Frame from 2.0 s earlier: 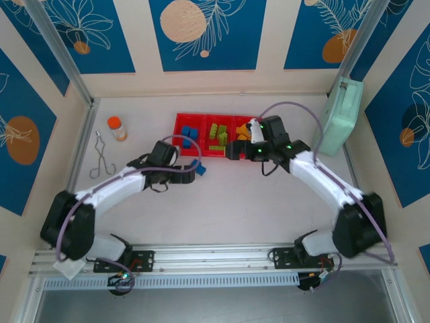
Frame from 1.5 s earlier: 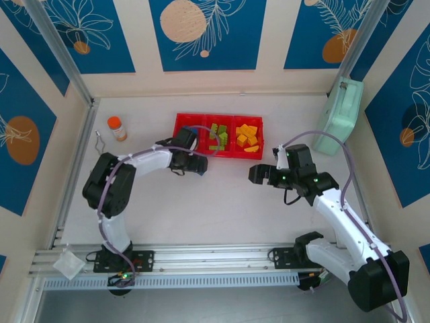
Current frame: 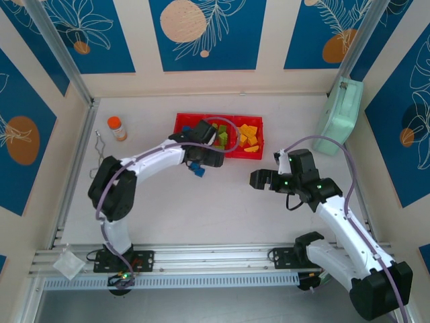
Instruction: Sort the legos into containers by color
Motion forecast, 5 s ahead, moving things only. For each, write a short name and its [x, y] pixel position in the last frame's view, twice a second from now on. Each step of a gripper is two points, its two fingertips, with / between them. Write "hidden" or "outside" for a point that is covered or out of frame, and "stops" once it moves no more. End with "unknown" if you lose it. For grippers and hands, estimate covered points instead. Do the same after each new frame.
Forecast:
blue lego block: [200, 172] [197, 174] [191, 181] [185, 186] hidden hidden hidden hidden hidden hidden hidden
robot's left gripper: [202, 157]/[218, 160] [206, 164]/[220, 167] [192, 178]/[206, 181] [171, 176]/[191, 179] [171, 189]/[186, 190] [178, 183]/[195, 184] [182, 182]/[198, 181] [189, 182]/[200, 181] [191, 181]/[197, 181] [185, 146]/[192, 146] [188, 130]/[194, 130]

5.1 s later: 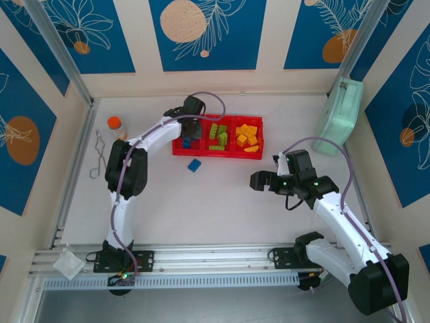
blue lego block: [194, 165] [194, 165] hidden hidden hidden hidden hidden hidden hidden [195, 131] hidden
robot's left gripper: [188, 132]/[195, 133] [181, 134]/[197, 135] [175, 153]/[197, 155] [182, 169]/[202, 175] [189, 164]/[206, 171] [194, 164]/[201, 168] [190, 159]/[196, 161] [186, 128]/[193, 128] [188, 130]/[195, 129] [186, 127]/[201, 126] [170, 127]/[192, 130]
robot's right gripper: [253, 182]/[274, 184] [253, 182]/[274, 185] [254, 183]/[275, 186] [254, 183]/[275, 186] [254, 184]/[275, 187] [254, 184]/[275, 187] [258, 181]/[279, 184] [262, 177]/[284, 181] [265, 175]/[286, 180] [264, 177]/[285, 182] [265, 168]/[285, 174]

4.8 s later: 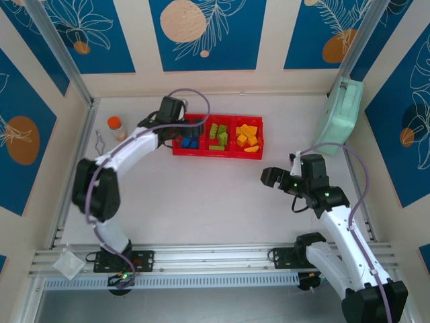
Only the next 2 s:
robot's left gripper: [177, 127]/[199, 127] [150, 145]/[174, 152] [133, 164]/[158, 168] [130, 165]/[154, 168] [132, 153]/[155, 156]
robot's right gripper: [265, 175]/[285, 181] [267, 153]/[290, 154] [269, 160]/[291, 159] [274, 150]/[296, 150] [273, 150]/[295, 150]

